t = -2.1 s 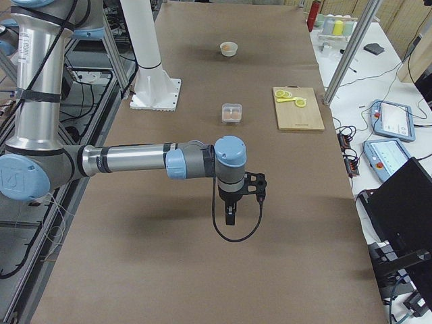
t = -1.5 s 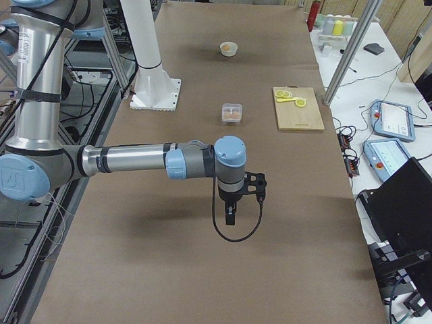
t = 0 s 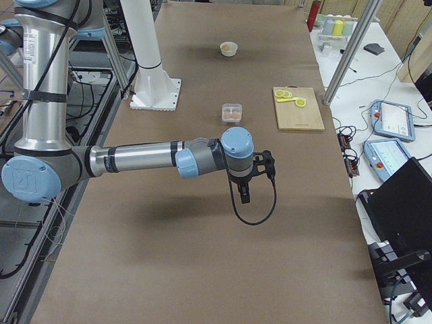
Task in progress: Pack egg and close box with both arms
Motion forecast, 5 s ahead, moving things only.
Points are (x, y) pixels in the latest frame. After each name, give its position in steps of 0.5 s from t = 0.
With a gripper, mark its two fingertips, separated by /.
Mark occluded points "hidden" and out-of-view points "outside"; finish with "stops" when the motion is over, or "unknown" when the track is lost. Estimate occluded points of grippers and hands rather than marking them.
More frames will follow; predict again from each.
robot's left gripper: outside outside/(246, 1) (237, 18)/(241, 22) (231, 31)/(236, 35) (228, 38)/(234, 42) (227, 43)/(233, 48) (225, 45)/(231, 49) (224, 45)/(230, 50) (224, 46)/(230, 51) (223, 47)/(229, 52) (223, 49)/(227, 54)
robot's right gripper: (241, 176)/(245, 198) (245, 170)/(246, 191) (246, 162)/(246, 181) stops

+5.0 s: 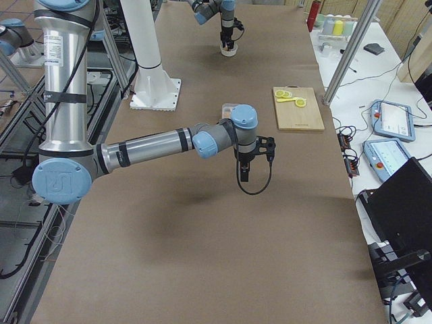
brown egg: (226, 48) (227, 48) (230, 46) (239, 39) (243, 42) (240, 61) (234, 80) (231, 91) (230, 97) (229, 103) (229, 105)
robot's left gripper: (223, 49)/(227, 54) (224, 50)/(226, 54) (226, 46)/(229, 49) (238, 36)/(241, 37) (246, 39)/(246, 40) (242, 62)/(241, 62) (235, 83)/(232, 84) (235, 97)/(231, 98) (235, 102)/(230, 103) (232, 105)/(227, 106) (231, 107)/(226, 108)

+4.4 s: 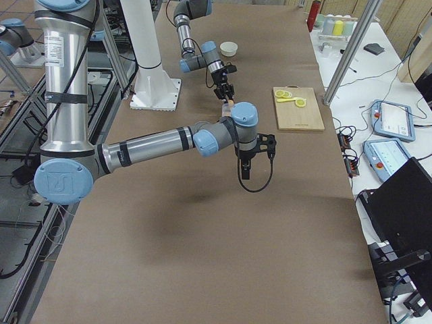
robot's left gripper: (232, 104)/(227, 106) (231, 106)/(226, 108) (231, 107)/(226, 109) (232, 105)/(225, 108) (232, 103)/(225, 106) (231, 102)/(231, 102) (238, 88)/(238, 88) (245, 53)/(245, 53) (255, 24)/(255, 24) (255, 19)/(255, 19) (255, 19)/(255, 19)
robot's right gripper: (247, 159)/(247, 178) (247, 159)/(247, 178) (247, 159)/(247, 178) (247, 159)/(247, 178) (247, 159)/(247, 178) (247, 157)/(247, 176) (245, 144)/(246, 163) (236, 126)/(236, 143) (224, 117)/(224, 125) (222, 91)/(222, 91) (231, 83)/(231, 83)

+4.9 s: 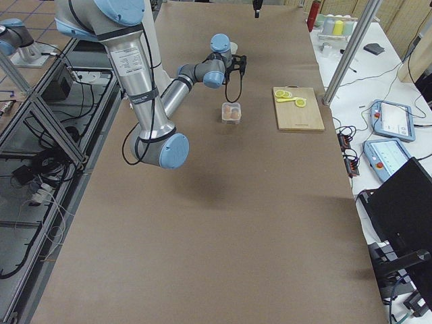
robot's left gripper: (255, 19)/(255, 19) (256, 17)/(257, 17) (261, 3)/(263, 3) outside outside outside outside stops
robot's right gripper: (228, 82)/(228, 82) (242, 93)/(242, 93) (257, 104)/(256, 114) (267, 130)/(269, 146) (263, 170)/(269, 189) (242, 196)/(247, 217) (232, 202)/(237, 223) (230, 199)/(235, 221) stops

